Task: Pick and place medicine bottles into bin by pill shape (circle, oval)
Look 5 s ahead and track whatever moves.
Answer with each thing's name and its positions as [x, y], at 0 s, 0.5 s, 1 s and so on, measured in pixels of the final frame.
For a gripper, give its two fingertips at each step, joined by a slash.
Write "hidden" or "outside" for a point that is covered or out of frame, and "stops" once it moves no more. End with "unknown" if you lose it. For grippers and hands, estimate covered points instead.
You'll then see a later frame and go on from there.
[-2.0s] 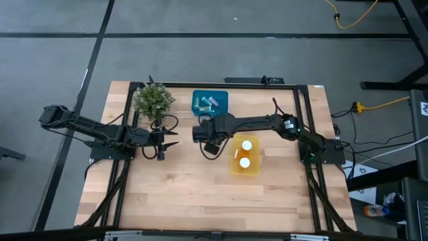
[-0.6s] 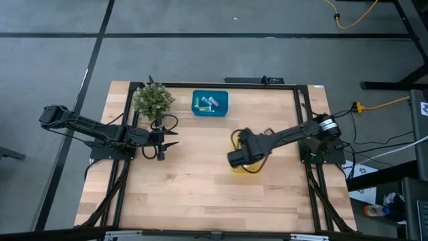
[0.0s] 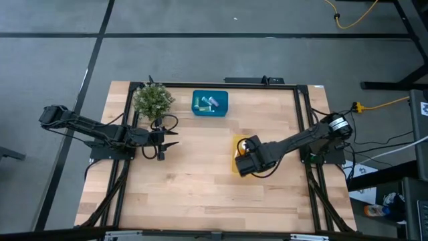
robot's right gripper: [250, 156]/[258, 153] [250, 156]/[257, 153] [249, 157]/[258, 152] [245, 157]/[256, 152] [245, 159]/[256, 154] [224, 159]/[229, 147] [244, 148]/[247, 137] [265, 146]/[262, 134] [270, 143]/[268, 132] [267, 146]/[265, 135] [266, 149]/[265, 137]

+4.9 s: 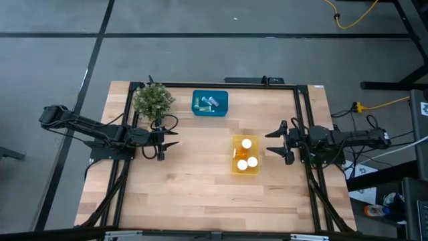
robot's left gripper: [178, 134]/[179, 142] [178, 134]/[179, 142] [178, 134]/[179, 142] [175, 131]/[176, 138] [168, 128]/[169, 135] stops

